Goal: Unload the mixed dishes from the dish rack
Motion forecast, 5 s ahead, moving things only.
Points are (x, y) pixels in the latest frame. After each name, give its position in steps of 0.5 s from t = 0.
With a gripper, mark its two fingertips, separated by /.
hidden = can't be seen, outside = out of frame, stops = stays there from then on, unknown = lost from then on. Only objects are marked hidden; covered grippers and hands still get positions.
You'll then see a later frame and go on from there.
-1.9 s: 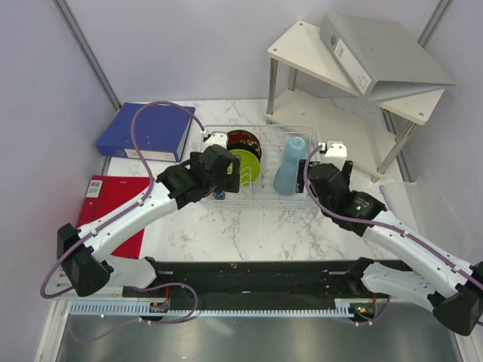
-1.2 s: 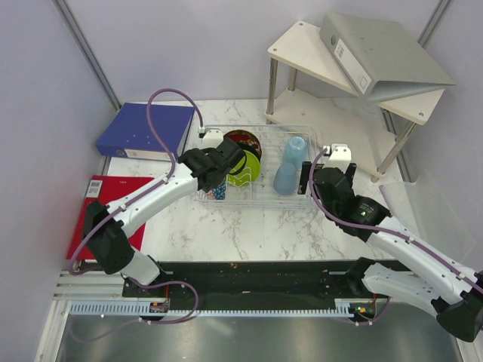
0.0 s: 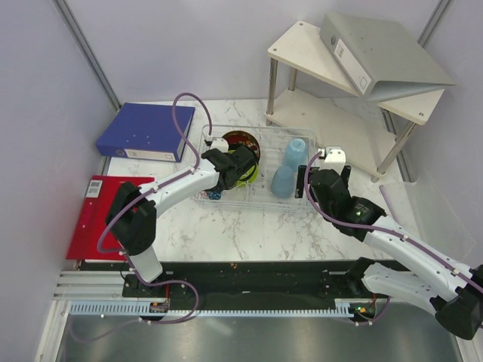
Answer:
blue patterned bowl: (215, 186) (216, 183) hidden hidden (258, 165) (270, 169) (284, 171) (341, 169) (349, 189) (345, 185) (346, 185)
robot's left gripper: (202, 184)/(202, 184) (201, 180)/(201, 180) (215, 175)/(215, 175) (214, 163)/(214, 163) (247, 171)/(247, 171) (252, 170)/(252, 170) (239, 170)/(262, 171) (212, 165)/(239, 163) (206, 175)/(232, 173) (206, 181)/(232, 179) (207, 183)/(233, 181)
robot's right gripper: (300, 181)/(328, 181) (300, 180)/(328, 181) (300, 181)/(328, 182) (293, 171)/(320, 171) (281, 163)/(308, 162) (277, 170)/(296, 168) (289, 170)/(290, 170) (363, 176)/(364, 177) (360, 205)/(361, 206) (353, 196)/(354, 197) (348, 189)/(361, 206)

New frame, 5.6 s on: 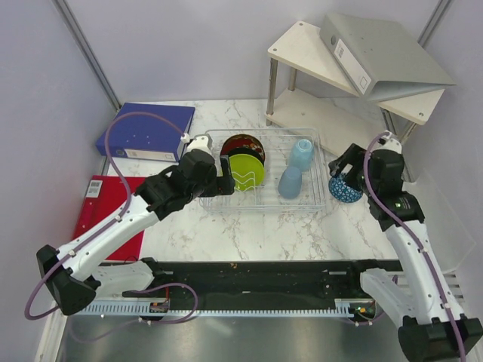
blue plastic tumbler: (290, 183) (290, 183) (290, 183) (288, 180) (279, 175) (265, 172) (251, 168) (243, 168) (240, 171) (222, 166) (187, 155)
robot's left gripper: (207, 184)/(233, 182) (202, 189)/(228, 187) (200, 193)/(226, 191) (199, 193)/(224, 192) (190, 186)/(216, 183) (223, 178)/(237, 185) (228, 174)/(241, 181) (227, 173)/(242, 179) (230, 176)/(239, 179) (238, 182)/(238, 182) (193, 160)/(193, 160)
robot's right gripper: (330, 164)/(351, 174) (286, 172)/(311, 170) (281, 175)/(305, 172) (283, 173)/(301, 171) (277, 151)/(294, 151) (248, 161)/(257, 162) (249, 156)/(257, 156) (250, 158)/(258, 157) (245, 163)/(252, 161) (243, 162)/(247, 162) (275, 162)/(299, 166)

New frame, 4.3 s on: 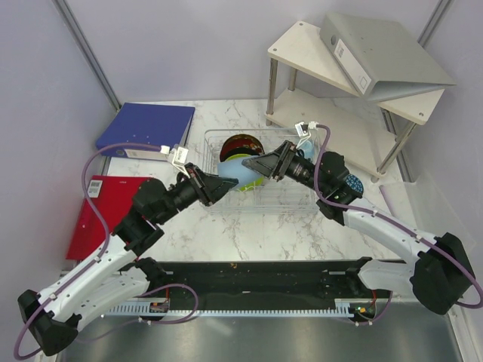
blue plastic tumbler: (239, 172) (204, 160) (177, 158) (176, 164) (186, 168) stops
light blue mug: (301, 154) (301, 154) (301, 154) (301, 154) (301, 154) (301, 154) hidden hidden (300, 157) (299, 161) (294, 164)
robot's left gripper: (235, 179)/(237, 180) (228, 171)/(228, 171) (171, 163)/(171, 163) (190, 162)/(190, 162) (194, 167)/(195, 167) (176, 163)/(200, 156) (176, 145)/(200, 137) (169, 165)/(193, 159) (172, 172)/(196, 165) stops
robot's right gripper: (243, 162)/(248, 162) (246, 160)/(260, 160) (301, 163)/(328, 170) (298, 173)/(326, 175) (295, 175)/(323, 177) (295, 176)/(323, 177) (288, 161)/(314, 162) (291, 149)/(316, 151) (293, 150)/(316, 152) (295, 149)/(316, 151) (284, 155)/(306, 156)

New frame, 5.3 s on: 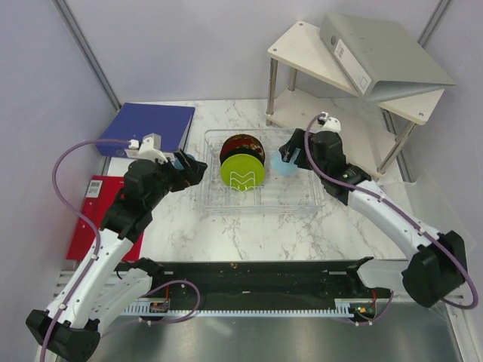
light blue mug: (285, 161) (274, 158) (256, 166) (224, 167) (171, 160) (148, 163) (151, 168) (161, 174) (161, 172) (160, 170) hidden
robot's left gripper: (184, 170)/(205, 164) (222, 167)/(230, 165) (245, 174)/(250, 175) (243, 168)/(244, 168) (180, 158)/(182, 157) (149, 152)/(151, 151) (159, 162)/(161, 161) (169, 167)/(170, 166) (158, 166)/(170, 160) (138, 160)/(160, 146) (193, 156)/(217, 152)
robot's right gripper: (283, 149)/(304, 153) (278, 147)/(281, 155) (250, 160)/(252, 164) (241, 154)/(251, 160) (278, 150)/(301, 156) (284, 159)/(309, 163) (287, 163)/(312, 166) (284, 167)/(309, 169) (282, 168)/(307, 170) (280, 168)/(305, 170) (266, 170)/(288, 166)

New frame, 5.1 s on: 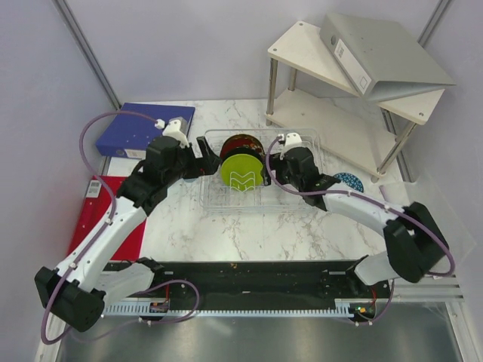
lime green plate: (242, 172) (242, 172) (237, 171) (243, 171) (246, 171) (245, 171) (246, 171) (247, 171) (248, 171) (246, 163) (244, 146)
clear wire dish rack: (263, 170) (263, 170) (263, 170) (269, 175) (273, 177) (273, 177) (272, 177) (272, 177) (272, 177) stops
dark red floral plate: (242, 152) (242, 152) (242, 152) (250, 154) (254, 155) stops
black plate: (242, 164) (242, 164) (242, 164) (248, 166) (252, 167) stops
robot's left gripper: (196, 162)/(219, 159) (190, 168)/(212, 167) (191, 170)/(213, 168) (191, 170)/(214, 168) (192, 174)/(215, 172) (197, 184)/(220, 181) (198, 184)/(219, 180) (199, 185)/(220, 181) (199, 186)/(221, 182) (199, 186)/(221, 182) (192, 179)/(215, 173)
robot's right gripper: (262, 172)/(283, 167) (252, 173)/(266, 167) (253, 173)/(256, 171) (262, 175)/(262, 175) (266, 177)/(266, 177) (264, 177)/(265, 177) (261, 177)/(267, 174) (261, 175)/(267, 172) (264, 166)/(265, 165) (266, 164)/(266, 164) (268, 144)/(268, 144)

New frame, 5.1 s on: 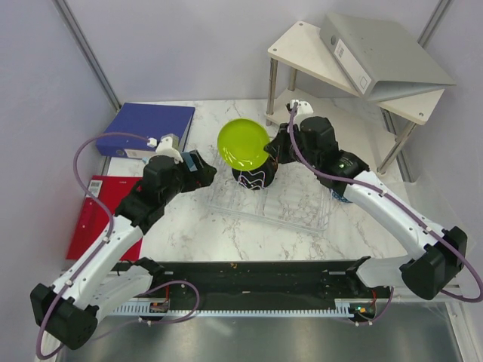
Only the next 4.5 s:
lime green plate: (244, 144) (236, 175) (233, 180) (225, 186) (219, 209) (223, 238) (219, 228) (216, 219) (217, 224) (218, 227)
clear wire dish rack: (270, 181) (270, 181) (270, 181) (270, 181) (270, 181) (270, 181) (270, 181) (270, 181) (270, 181) (261, 174)
dark red floral plate: (256, 158) (256, 158) (256, 158) (256, 158) (256, 158) (256, 158) (256, 158) (256, 158) (256, 158) (248, 151)
black plate: (254, 170) (254, 170) (254, 170) (254, 170) (254, 170) (254, 170) (254, 170) (254, 170) (254, 170) (245, 163)
robot's left gripper: (192, 174)/(214, 169) (208, 162)/(227, 161) (227, 169)/(228, 169) (216, 177)/(217, 177) (210, 197)/(211, 197) (217, 231)/(218, 231) (212, 221)/(213, 221) (208, 212)/(209, 212) (211, 216)/(212, 216) (212, 219)/(213, 219)
robot's right gripper: (266, 148)/(266, 148) (259, 177)/(259, 177) (254, 177)/(258, 177) (294, 170)/(318, 170) (306, 177)/(330, 180) (302, 184)/(325, 186) (302, 185)/(325, 186) (317, 179)/(341, 183) (319, 181)/(336, 185) (320, 181)/(320, 181)

